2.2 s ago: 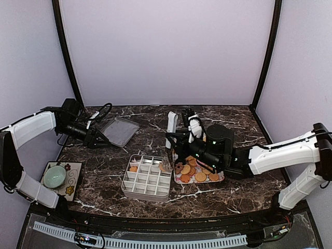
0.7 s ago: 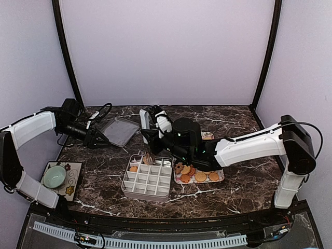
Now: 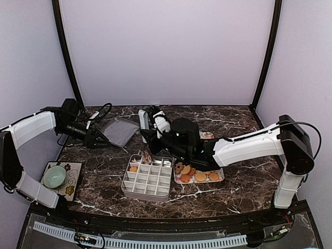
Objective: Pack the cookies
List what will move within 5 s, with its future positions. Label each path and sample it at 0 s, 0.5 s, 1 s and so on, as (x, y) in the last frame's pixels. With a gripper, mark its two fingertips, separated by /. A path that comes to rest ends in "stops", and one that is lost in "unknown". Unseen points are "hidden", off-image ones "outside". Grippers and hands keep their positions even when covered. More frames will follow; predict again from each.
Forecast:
white-handled tongs: (145, 137) (147, 135) (188, 124) (208, 130) (216, 129) (217, 130) (217, 131) (214, 133) (215, 134) stops
robot's right gripper: (141, 131)/(146, 128) (143, 129)/(148, 126) (185, 118)/(191, 116) (206, 126)/(212, 125) (216, 121)/(224, 120) (215, 124)/(222, 122) (215, 123)/(220, 122) (212, 126)/(220, 125) (213, 128)/(221, 127) (215, 130)/(224, 129) (216, 128)/(222, 127)

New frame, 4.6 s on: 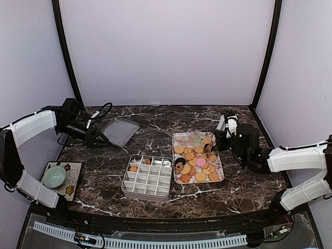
white-handled tongs: (216, 135) (211, 132) (178, 123) (153, 137) (153, 137) (155, 138) (157, 133) (158, 132) (157, 136) (157, 136) (160, 132)
round golden cookie: (213, 158) (208, 154) (174, 148) (154, 160) (153, 159) (156, 162) stops
robot's right gripper: (215, 131)/(223, 129) (214, 124)/(221, 122) (167, 121)/(174, 117) (150, 134)/(156, 130) (151, 132)/(157, 128) (152, 135)/(160, 130) (155, 130)/(163, 125) (155, 129)/(163, 125) (154, 133)/(161, 129) (153, 136)/(160, 132) (157, 133)/(163, 129)

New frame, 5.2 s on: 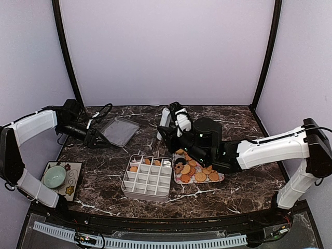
white-handled tongs: (160, 131) (195, 127) (209, 137) (217, 149) (215, 147) (215, 147) (213, 139) (184, 134) (174, 138) (167, 140) (168, 140)
round golden cookie: (211, 169) (211, 169) (211, 169) (211, 169) (211, 169) (212, 167) (209, 159) (185, 154) (174, 156) (168, 159) (169, 163)
robot's right gripper: (159, 128)/(166, 124) (189, 120)/(196, 118) (216, 138)/(225, 136) (214, 142)/(223, 140) (213, 139)/(222, 137) (213, 137)/(220, 136) (216, 126)/(223, 124) (178, 124)/(185, 122) (165, 128)/(171, 125) (164, 130)/(171, 126) (165, 130)/(174, 126)

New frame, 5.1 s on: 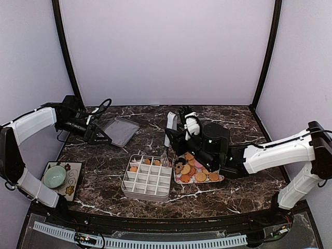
white-handled tongs: (169, 140) (182, 132) (200, 142) (207, 149) (205, 153) (204, 151) (202, 146) (199, 154) (198, 155) (197, 151) (169, 146)
round golden cookie: (200, 177) (200, 177) (200, 177) (200, 177) (200, 177) (200, 177) (198, 177) (198, 177) (197, 177) (197, 173) (171, 168)
robot's right gripper: (166, 130)/(175, 125) (179, 121)/(187, 118) (205, 134)/(214, 132) (208, 138)/(216, 136) (202, 144)/(211, 141) (202, 144)/(209, 142) (201, 132)/(208, 130) (197, 144)/(206, 141) (195, 147)/(204, 144) (196, 146)/(203, 143) (172, 119)/(180, 116)

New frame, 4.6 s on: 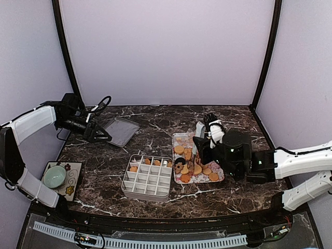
white-handled tongs: (196, 147) (158, 145) (138, 144) (142, 149) (146, 154) (148, 155) (148, 155) (149, 157) (148, 158) (148, 159) (149, 161)
round golden cookie: (197, 169) (160, 168) (138, 168) (137, 168) (137, 169) (138, 169) stops
robot's left gripper: (107, 135)/(111, 139) (105, 135)/(110, 138) (104, 136)/(109, 140) (104, 135)/(109, 139) (105, 136)/(109, 140) (105, 136)/(109, 140) (108, 142)/(110, 146) (111, 146)/(112, 150) (126, 157)/(125, 163) (143, 164)/(141, 171) (149, 168)/(148, 172)
robot's right gripper: (194, 138)/(201, 135) (155, 124)/(163, 120) (134, 136)/(141, 132) (137, 139)/(143, 135) (139, 136)/(148, 131) (141, 133)/(147, 130) (138, 127)/(147, 122) (140, 125)/(148, 121) (145, 121)/(152, 118) (147, 118)/(154, 115) (149, 115)/(157, 113)

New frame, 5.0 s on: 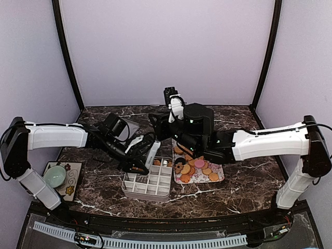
white-handled tongs: (149, 161) (150, 158) (150, 157) (152, 147) (147, 139) (143, 140) (142, 139) (144, 133) (146, 127) (141, 120) (140, 121)
robot's left gripper: (149, 168)/(148, 172) (148, 168)/(148, 169) (149, 165)/(149, 166) (152, 154)/(152, 154) (147, 148)/(147, 148) (142, 150)/(141, 151) (139, 149)/(138, 149) (140, 147)/(137, 149) (136, 152)/(129, 157) (131, 150)/(131, 151) (131, 150)/(130, 150)
robot's right gripper: (149, 115)/(157, 113) (165, 106)/(175, 104) (178, 115)/(189, 112) (173, 122)/(185, 119) (164, 130)/(175, 124) (149, 130)/(156, 121) (148, 137)/(152, 130) (139, 135)/(139, 135) (146, 124)/(147, 124) (144, 126)/(150, 120) (147, 117)/(152, 109)

